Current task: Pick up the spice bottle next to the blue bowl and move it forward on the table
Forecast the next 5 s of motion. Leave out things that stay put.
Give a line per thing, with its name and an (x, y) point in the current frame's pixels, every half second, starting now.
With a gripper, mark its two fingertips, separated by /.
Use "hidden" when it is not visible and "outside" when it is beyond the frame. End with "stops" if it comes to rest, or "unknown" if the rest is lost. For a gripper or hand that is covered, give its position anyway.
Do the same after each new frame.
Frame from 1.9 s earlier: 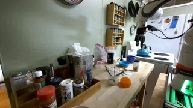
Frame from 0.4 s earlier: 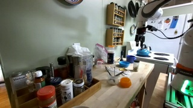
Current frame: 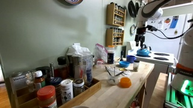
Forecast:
gripper: (141, 47)/(137, 47) (134, 44)/(130, 43) (131, 44)/(128, 43) (132, 45)/(129, 45) (134, 49)/(132, 49) (130, 47)/(128, 48) (133, 49)/(129, 51) (133, 49)/(129, 51) (134, 55)/(130, 57) (137, 58)/(133, 61) (138, 62)/(136, 64)

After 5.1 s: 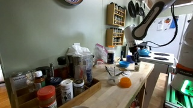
black-lidded spice bottle: (137, 65) (135, 62) (127, 56) (119, 51) (111, 45) (106, 50) (101, 55) (96, 59) (96, 61) (95, 62) (94, 63)
gripper: (138, 62)/(137, 65) (136, 60)/(135, 61) (130, 51)/(130, 52) (129, 50)/(129, 51) (112, 42)/(113, 43) (109, 43)/(109, 45) (100, 50)/(99, 52) (98, 54)/(97, 57) (96, 57)/(94, 60) (95, 60)/(93, 63) (95, 60)/(94, 63)

